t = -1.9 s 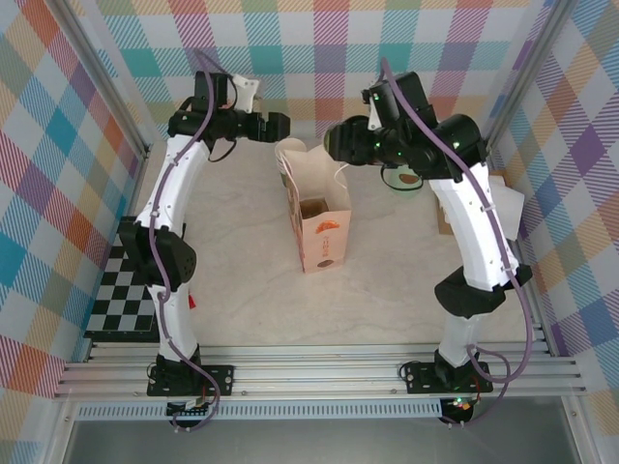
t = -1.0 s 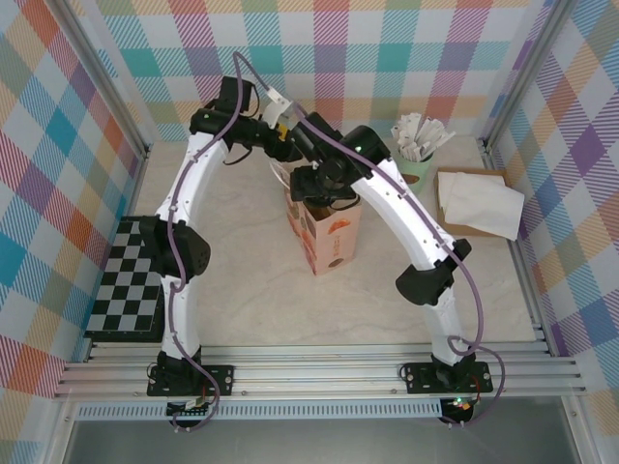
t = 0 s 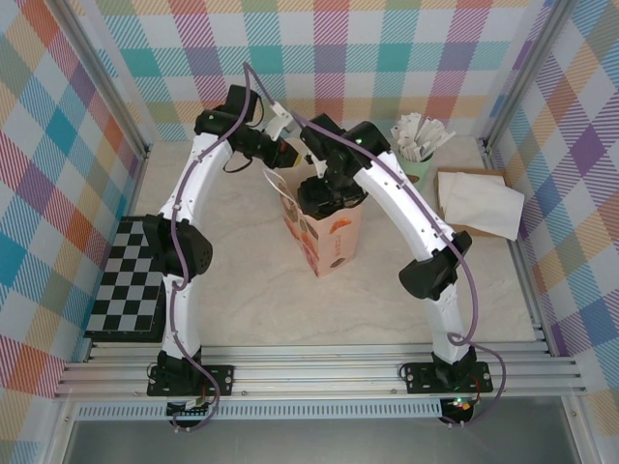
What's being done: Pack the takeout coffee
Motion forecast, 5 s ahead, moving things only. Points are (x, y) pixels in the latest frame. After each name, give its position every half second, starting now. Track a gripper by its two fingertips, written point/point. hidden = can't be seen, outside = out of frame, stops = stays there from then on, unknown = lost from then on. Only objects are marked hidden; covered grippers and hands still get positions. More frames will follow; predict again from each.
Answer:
robot's left gripper: (300, 160)/(300, 160) (307, 161)/(307, 161) (308, 150)/(308, 150) (307, 151)/(307, 151) (304, 152)/(304, 152) (306, 156)/(306, 156) stops
robot's right gripper: (312, 207)/(341, 198) (316, 211)/(344, 203) (317, 219)/(343, 210) (322, 226)/(348, 216) (325, 232)/(350, 222) (329, 235)/(354, 224) (333, 238)/(358, 227) stops

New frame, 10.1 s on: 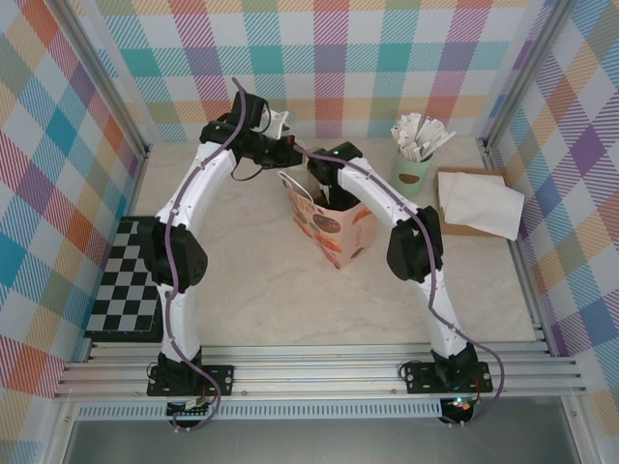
robot's left gripper: (306, 161)/(306, 161) (300, 157)/(300, 157) (299, 159)/(299, 159) (299, 161)/(299, 161) (299, 161)/(299, 161) (299, 161)/(299, 161) (298, 161)/(298, 161) (298, 161)/(298, 161) (298, 161)/(298, 161) (292, 167)/(292, 167) (282, 172)/(291, 166)
robot's right gripper: (332, 237)/(358, 228) (326, 227)/(354, 219) (325, 225)/(354, 216) (324, 216)/(355, 207) (322, 208)/(356, 198) (323, 202)/(357, 193) (326, 189)/(362, 180) (326, 189)/(362, 180) (333, 148)/(373, 141) (407, 130)/(436, 139) (427, 137)/(448, 146)

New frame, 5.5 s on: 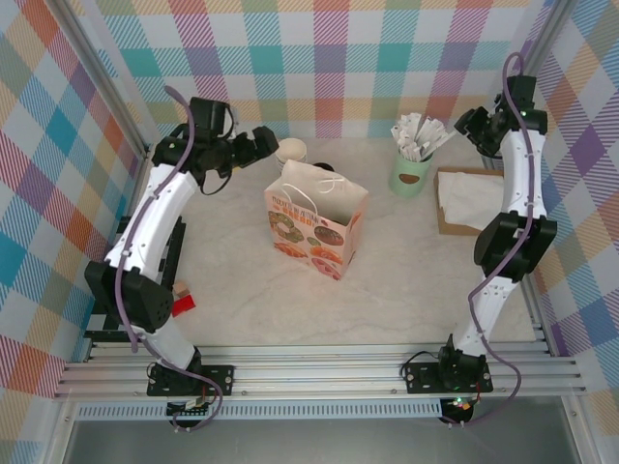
robot's left gripper: (242, 161)/(272, 146) (224, 156)/(253, 136) (223, 155)/(252, 136) (220, 153)/(249, 133) (218, 153)/(247, 133) (217, 153)/(246, 133) (217, 153)/(246, 133) (217, 153)/(246, 133) (215, 153)/(244, 132) (220, 156)/(249, 136) (237, 152)/(264, 134)
robot's right gripper: (459, 128)/(472, 140) (450, 130)/(457, 141) (444, 132)/(450, 141) (443, 142)/(446, 146) (448, 138)/(450, 140) (445, 141)/(457, 157) (446, 146)/(459, 165) (452, 132)/(458, 147) (456, 141)/(457, 144) (470, 129)/(471, 130) (476, 116)/(477, 117)

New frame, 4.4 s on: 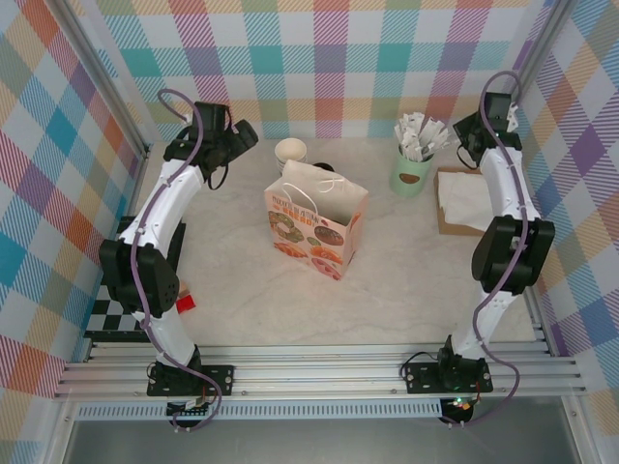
white wrapped straw: (435, 150) (439, 153) (442, 157) (411, 155) (357, 149) (309, 157) (285, 179) hidden hidden hidden hidden
green straw holder: (410, 173) (411, 179) (411, 184) stops
robot's left gripper: (217, 156)/(246, 136) (237, 150)/(264, 132) (235, 151)/(262, 134) (251, 161)/(275, 148) (258, 155)/(282, 152) (254, 163)/(282, 156) (228, 170)/(258, 154) (221, 177)/(248, 154) (216, 177)/(244, 157) (197, 177)/(224, 153) (189, 194)/(212, 165)
robot's right gripper: (468, 132)/(469, 133) (468, 118)/(469, 118) (481, 112)/(482, 112) (466, 109)/(467, 109) (399, 99)/(400, 99) (318, 110)/(319, 109) (278, 150)/(280, 149) (277, 152)/(303, 142) (432, 155)/(468, 172) (487, 214)/(502, 249) (493, 213)/(492, 247)

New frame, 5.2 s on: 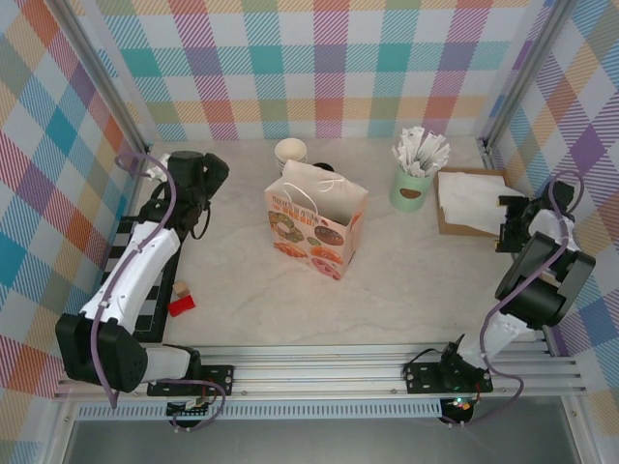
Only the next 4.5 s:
white paper napkin: (485, 206) (485, 203) (486, 201) (486, 198) (477, 161) (417, 136) (363, 129) (317, 148) (314, 163) (307, 176)
robot's left gripper: (191, 194)/(213, 165) (192, 184)/(214, 155) (192, 184)/(214, 155) (194, 185)/(216, 156) (246, 133)/(274, 132) (280, 134)/(293, 154) (270, 159)/(292, 170) (242, 162)/(274, 165) (255, 169)/(282, 171) (266, 182)/(283, 184)
robot's right gripper: (498, 207)/(496, 239) (491, 216)/(492, 230) (495, 219)/(496, 225) (500, 207)/(500, 208) (481, 142)/(482, 142) (434, 108)/(434, 108) (335, 105)/(335, 105) (326, 143)/(327, 142) (324, 160)/(325, 160) (322, 176)/(322, 175)

